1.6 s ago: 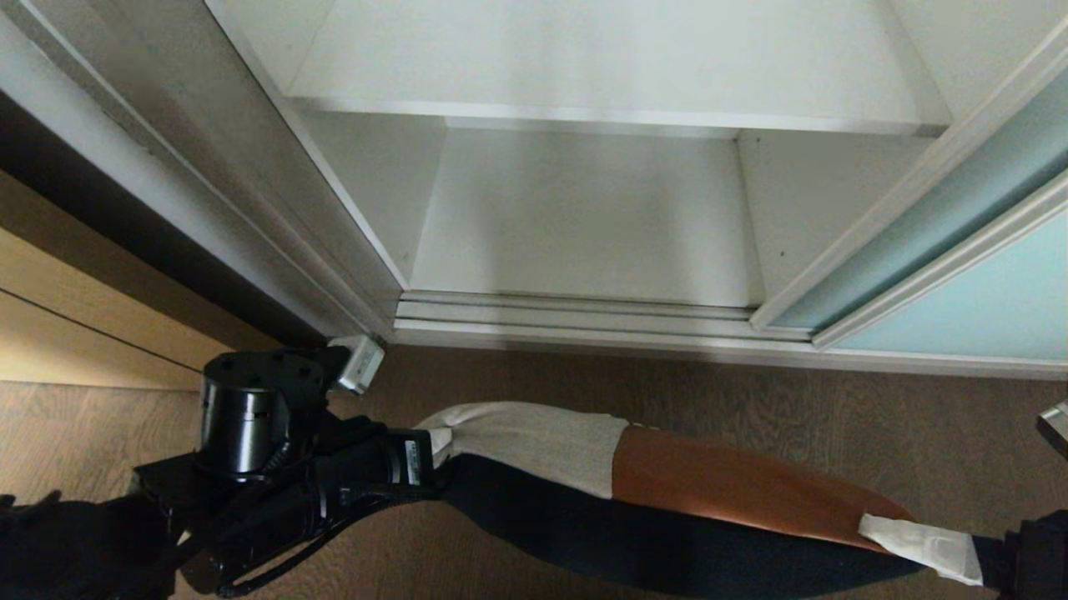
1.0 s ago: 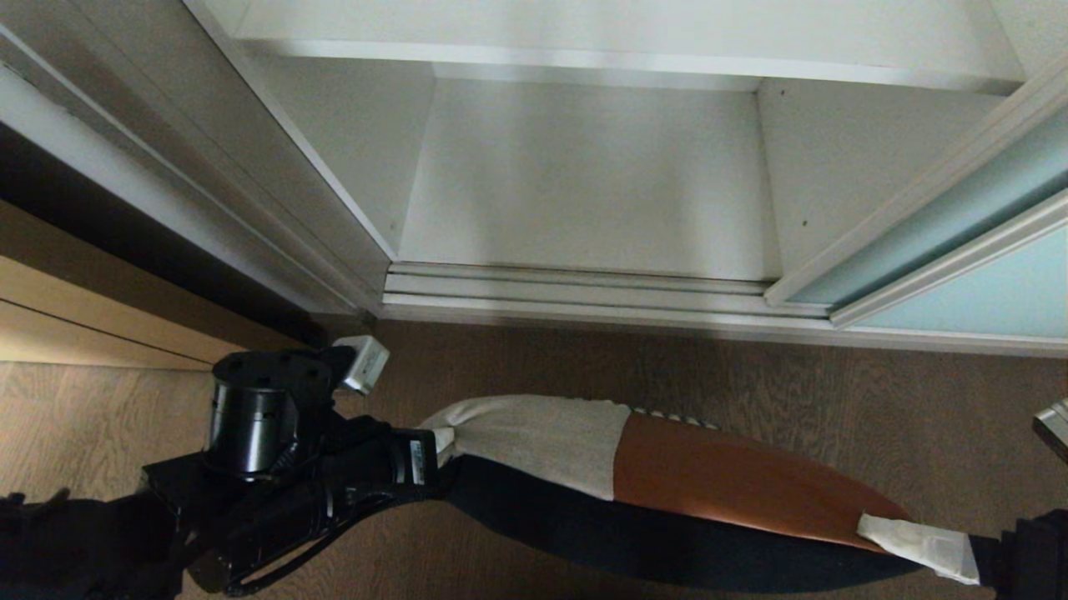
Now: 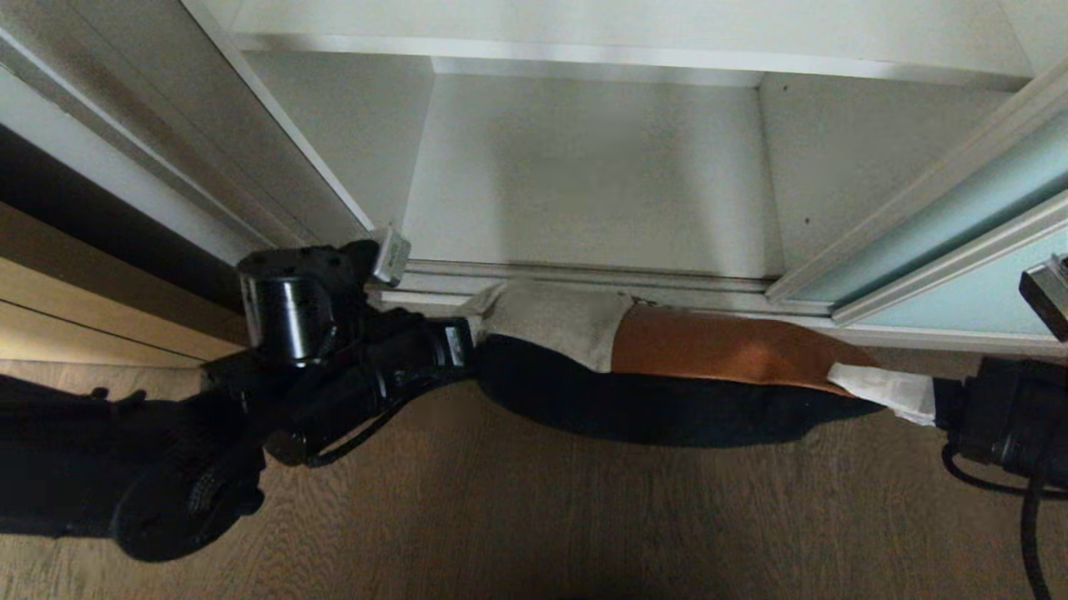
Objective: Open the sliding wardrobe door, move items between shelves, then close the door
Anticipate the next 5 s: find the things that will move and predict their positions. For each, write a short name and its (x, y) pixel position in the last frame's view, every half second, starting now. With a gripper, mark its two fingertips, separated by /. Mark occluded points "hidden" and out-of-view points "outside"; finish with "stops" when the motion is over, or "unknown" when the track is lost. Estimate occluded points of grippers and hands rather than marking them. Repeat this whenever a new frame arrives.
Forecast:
patchwork cushion with houndstooth, beige and brown panels: (654, 362) (649, 323) (643, 284) (636, 260) (625, 264) (615, 269) (607, 267) (602, 254) stops
robot's left gripper: (473, 315)/(475, 315) (502, 213)/(504, 213) (512, 127)/(515, 126) (501, 191)/(503, 191) (463, 249)/(465, 249) (452, 285)/(454, 284) (465, 314)/(467, 314) (465, 306)/(467, 306) stops
robot's right gripper: (835, 360)/(836, 362) (805, 319)/(807, 320) (801, 276)/(802, 278) (747, 301)/(749, 302) (726, 327)/(727, 328) (729, 254)/(730, 256) (741, 222)/(742, 223) (732, 284)/(733, 285) (727, 316)/(729, 317) (719, 324)/(720, 325) (716, 324)/(718, 326)

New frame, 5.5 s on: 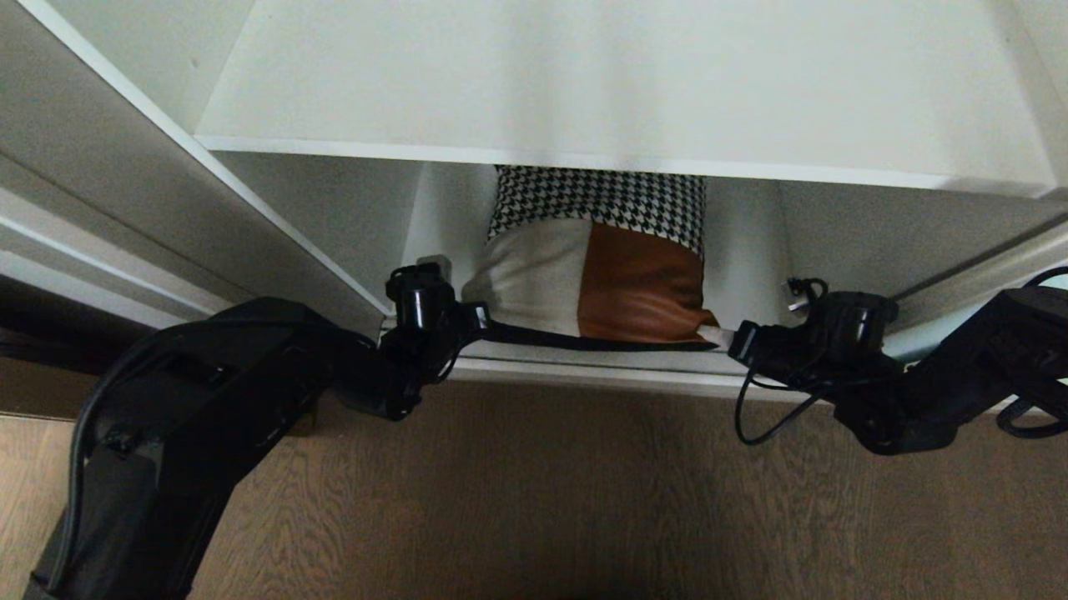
patchwork cushion with houndstooth, beige and brown panels: (596, 247) (594, 248) (593, 248) (596, 244) (598, 242) (599, 243) (599, 243) (599, 243) (599, 243) (598, 235) (595, 195)
pale blue sliding wardrobe door with white frame: (1000, 338) (1001, 344) (1003, 348) (1003, 348) (1003, 348) (1003, 348) (1003, 348) (1003, 348) (1003, 348) (1001, 343) (993, 310)
robot's left gripper: (462, 299)/(464, 299) (465, 313)/(467, 313) (459, 296)/(461, 296) (454, 298)/(463, 298) (438, 301)/(477, 298) (433, 303)/(484, 300) (441, 307)/(482, 304) (457, 294)/(458, 294) (449, 310)/(450, 310) stops
robot's right gripper: (716, 325)/(717, 326) (715, 330)/(717, 331) (715, 327)/(717, 329) (719, 319)/(721, 320) (717, 323)/(720, 324) (709, 319)/(732, 329) (713, 323)/(740, 330) (725, 330)/(725, 330) stops

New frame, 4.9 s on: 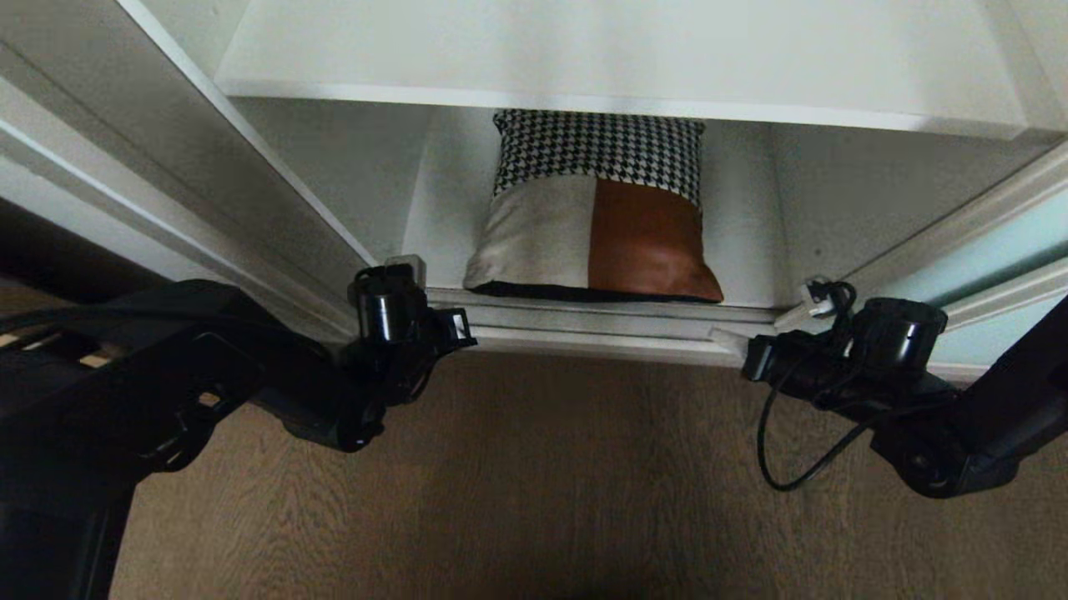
patchwork cushion with houndstooth, beige and brown panels: (596, 203) (593, 171) stops
pale blue sliding wardrobe door with white frame: (995, 322) (988, 278) stops
robot's left gripper: (446, 305)/(447, 305) (446, 300)/(447, 300) (439, 286)/(440, 286) (352, 261)/(353, 261) (139, 322)/(141, 322) outside outside outside stops
robot's right gripper: (720, 329)/(721, 329) (720, 330)/(721, 330) (726, 332)/(727, 332) (791, 374)/(792, 374) (930, 448)/(932, 448) outside outside outside outside stops

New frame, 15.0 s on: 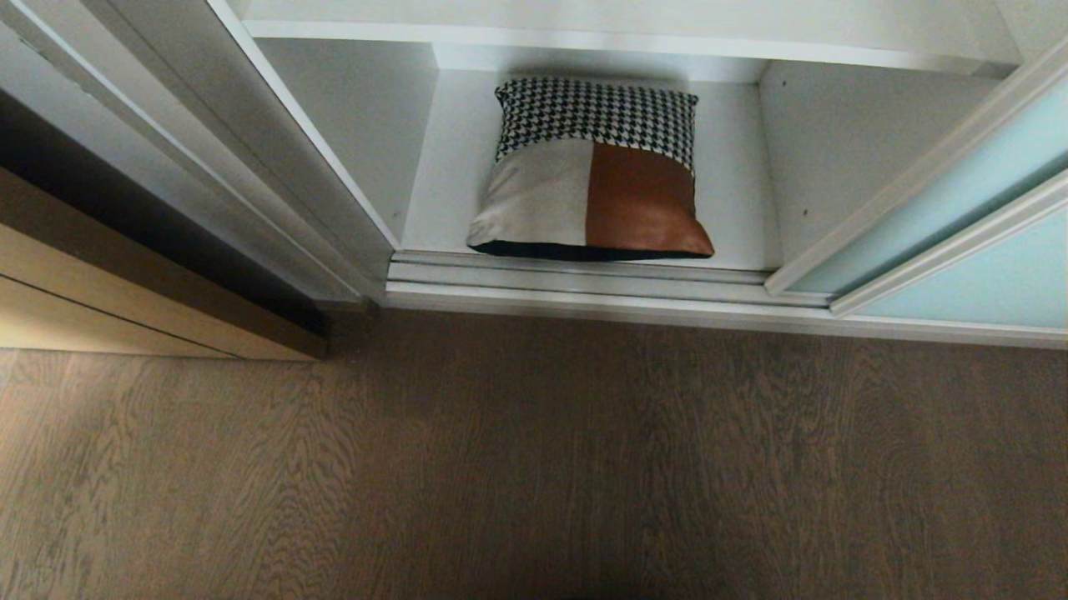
pale blue sliding wardrobe door with white frame: (988, 275) (988, 275) (984, 268) (975, 252) (967, 236) (960, 224) stops

